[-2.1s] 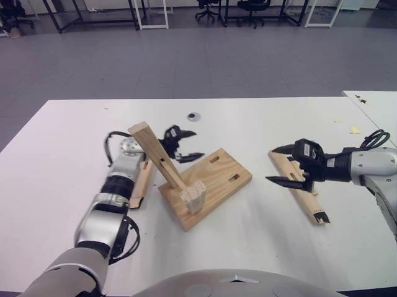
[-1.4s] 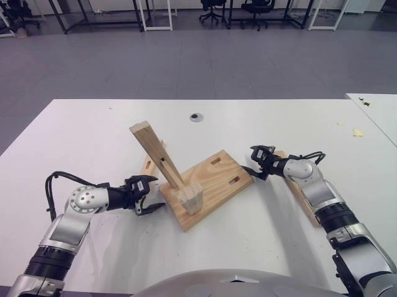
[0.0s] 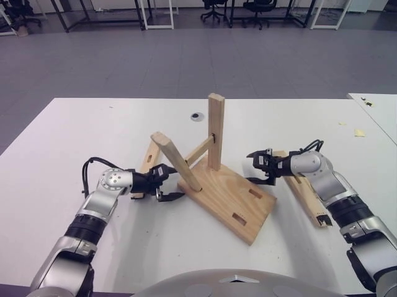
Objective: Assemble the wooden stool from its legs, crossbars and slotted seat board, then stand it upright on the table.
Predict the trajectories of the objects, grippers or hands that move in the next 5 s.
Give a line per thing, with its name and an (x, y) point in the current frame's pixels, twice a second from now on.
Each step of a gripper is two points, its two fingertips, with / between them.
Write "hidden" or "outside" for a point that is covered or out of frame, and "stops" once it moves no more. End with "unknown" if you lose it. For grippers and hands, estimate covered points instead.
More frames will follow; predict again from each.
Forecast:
slotted wooden leg: (300, 187) (298, 187) (298, 187) (292, 187) (286, 187) (280, 187) stops
short wooden crossbar: (303, 176) (303, 176) (303, 176) (302, 177) (301, 177) (301, 178) (271, 3) (236, 8) (191, 11) (143, 62) (128, 141)
left gripper: (178, 171)/(185, 194) (177, 146)/(185, 167) (135, 127)/(158, 135) (134, 144)/(157, 151) (133, 162)/(156, 166) (132, 179)/(155, 181) (167, 0)/(197, 0) (171, 0)/(197, 0) (150, 0)/(173, 0) (112, 48)/(127, 47) (110, 123)/(117, 122)
right gripper: (246, 157)/(246, 178) (253, 162)/(246, 184) (328, 162)/(303, 168) (323, 170)/(301, 174) (318, 177)/(300, 180) (314, 185)/(299, 186) (289, 7)/(269, 22) (257, 12)/(238, 29) (239, 21)/(220, 43) (275, 53)/(252, 73) (320, 95)/(296, 103)

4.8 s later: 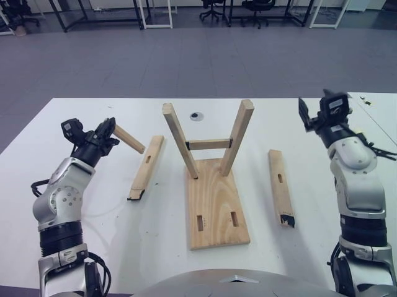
slotted wooden leg: (146, 167) (147, 167) (148, 166) (148, 167) (147, 167) (147, 167) (147, 167) (148, 166) (149, 109) (180, 29) (222, 29)
short wooden crossbar: (126, 137) (132, 147) (135, 148) (137, 147) (139, 146) (140, 146) (140, 146) (139, 146) (134, 87) (163, 5) (215, 0)
left gripper: (108, 119)/(115, 118) (113, 129)/(119, 128) (116, 130)/(122, 130) (120, 130)/(127, 130) (126, 131)/(133, 130) (131, 132)/(139, 130) (133, 147)/(144, 146) (135, 165)/(149, 165) (133, 122)/(152, 126) (155, 47)/(179, 57) (186, 45)/(208, 62)
right gripper: (324, 89)/(299, 97) (313, 104)/(291, 111) (308, 109)/(286, 116) (304, 112)/(283, 119) (303, 114)/(282, 122) (301, 116)/(281, 124) (298, 117)/(278, 125) (295, 118)/(275, 126) (297, 68)/(279, 72) (276, 0)/(261, 0) (274, 0)/(257, 0)

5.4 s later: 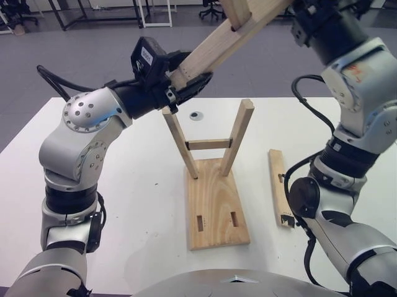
wooden stool seat with two fitted legs: (212, 180) (212, 180) (212, 179) (215, 176) (217, 174) (217, 173) (220, 168) stops
slotted wooden leg: (236, 33) (275, 130) (274, 181) (274, 179) (277, 178) (272, 177) (277, 162) (280, 160) stops
slotted wooden leg: (280, 187) (280, 187) (280, 187) (280, 187) (280, 187) (280, 187) (280, 187) (280, 187) (282, 188) (288, 187) (272, 82)
short wooden crossbar: (231, 0) (253, 114) (246, 180) (240, 184) (240, 186) (236, 192) (247, 181) (251, 181) stops
left gripper: (192, 52)/(213, 73) (170, 141)/(191, 161) (161, 197)/(182, 209) (168, 197)/(189, 209) (166, 184)/(188, 194) (157, 165)/(181, 171) (158, 161)/(181, 166) (156, 154)/(180, 159) (161, 151)/(185, 156) (155, 144)/(179, 149) (180, 56)/(203, 58)
right gripper: (297, 0)/(279, 0) (316, 82)/(301, 83) (298, 144)/(285, 143) (297, 143)/(282, 142) (299, 146)/(282, 146) (286, 148)/(270, 150) (279, 148)/(264, 150) (339, 68)/(308, 69) (303, 145)/(278, 152) (294, 178)/(275, 184) (283, 72)/(259, 87)

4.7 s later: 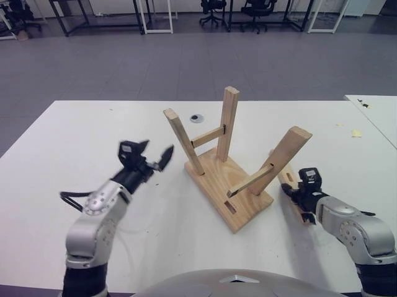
wooden stool seat with two fitted legs: (220, 168) (220, 168) (220, 168) (220, 168) (214, 169) (201, 171) (200, 171) (199, 170) (195, 159) (194, 156) (192, 154)
slotted wooden leg: (280, 160) (282, 160) (282, 160) (282, 160) (269, 169) (244, 185) (239, 185) (235, 185) (229, 171) (227, 165) (225, 161)
slotted wooden leg: (292, 186) (259, 12) (226, 11) (192, 10) (143, 21) (85, 53) (86, 92) (87, 132) (127, 166) (141, 166) (141, 167)
short wooden crossbar: (251, 181) (251, 181) (251, 181) (251, 181) (235, 185) (203, 193) (199, 192) (195, 190) (192, 176) (191, 172) (190, 168)
left gripper: (150, 140)/(174, 145) (200, 0)/(223, 0) (169, 0)/(192, 0) (139, 0)/(161, 0) (87, 0)/(106, 0) (21, 10)/(35, 9) (35, 57)/(48, 57) (49, 105)/(61, 104) (105, 144)/(115, 143) (127, 146)/(137, 145) (125, 147)/(134, 146)
right gripper: (298, 180)/(282, 184) (273, 0)/(244, 22) (304, 0)/(269, 23) (335, 0)/(295, 24) (320, 63)/(285, 87) (251, 189)/(234, 215) (245, 193)/(231, 220) (238, 197)/(227, 224) (231, 191)/(219, 215) (230, 188)/(216, 211) (226, 187)/(213, 210)

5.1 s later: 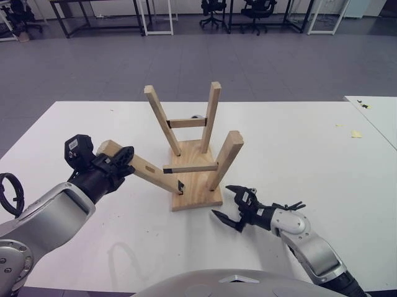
wooden stool seat with two fitted legs: (191, 153) (187, 148) (185, 139) (182, 136) (188, 136) (195, 136) (201, 136) (202, 134) stops
slotted wooden leg: (225, 160) (218, 155) (211, 146) (205, 142) (214, 142) (223, 143) (231, 142) (233, 138) (233, 138) (232, 136) (233, 134)
slotted wooden leg: (141, 168) (143, 159) (147, 146) (144, 140) (152, 140) (160, 140) (168, 140) (172, 139) stops
short wooden crossbar: (190, 168) (184, 160) (180, 148) (175, 144) (183, 146) (192, 147) (199, 147) (203, 144) stops
left gripper: (124, 148)/(133, 147) (128, 140)/(138, 138) (136, 127)/(145, 127) (132, 111)/(142, 112) (131, 72)/(147, 72) (129, 32)/(152, 32) (130, 1)/(159, 2) (142, 7)/(174, 11) (157, 63)/(183, 71) (146, 37)/(175, 45) (146, 48)/(174, 54)
right gripper: (225, 186)/(212, 210) (212, 183)/(198, 210) (204, 165)/(188, 193) (191, 127)/(169, 155) (214, 82)/(187, 109) (237, 36)/(205, 63) (253, 5)/(218, 30) (240, 33)/(212, 48) (242, 81)/(222, 86) (252, 61)/(232, 62) (250, 66)/(232, 65)

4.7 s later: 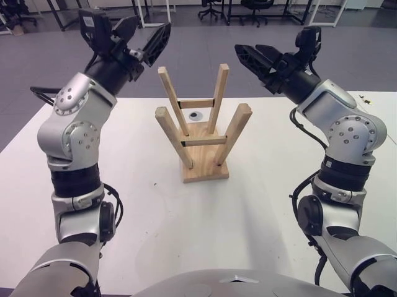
wooden stool seat with two fitted legs: (201, 132) (201, 132) (197, 144) (205, 164) (212, 165) (211, 163) (209, 161) (209, 169) (209, 177) (210, 185) (213, 179)
slotted wooden leg: (233, 134) (233, 134) (202, 158) (170, 181) (173, 176) (220, 168) (267, 160) (259, 156) (251, 153) (243, 150) (248, 146)
slotted wooden leg: (174, 137) (174, 137) (149, 138) (145, 141) (160, 136) (167, 142) (175, 149) (174, 150) (174, 150) (173, 151) (179, 144)
short wooden crossbar: (203, 141) (203, 141) (176, 152) (158, 159) (167, 155) (191, 158) (215, 161) (213, 158) (211, 154) (209, 150) (214, 145)
left gripper: (138, 15)/(171, 23) (151, 69)/(176, 75) (91, 69)/(118, 70) (106, 167)/(126, 174) (140, 168)/(156, 181) (141, 174)/(158, 187) (141, 180)/(159, 193) (144, 184)/(158, 201) (147, 188)/(157, 209) (150, 192)/(156, 217) (164, 179)/(174, 199)
right gripper: (256, 45)/(235, 46) (247, 79)/(230, 77) (235, 92)/(215, 111) (298, 57)/(268, 75) (255, 158)/(242, 177) (262, 169)/(249, 190) (270, 181)/(257, 202) (264, 182)/(253, 204) (257, 183)/(249, 206) (251, 184)/(244, 209) (256, 184)/(249, 203)

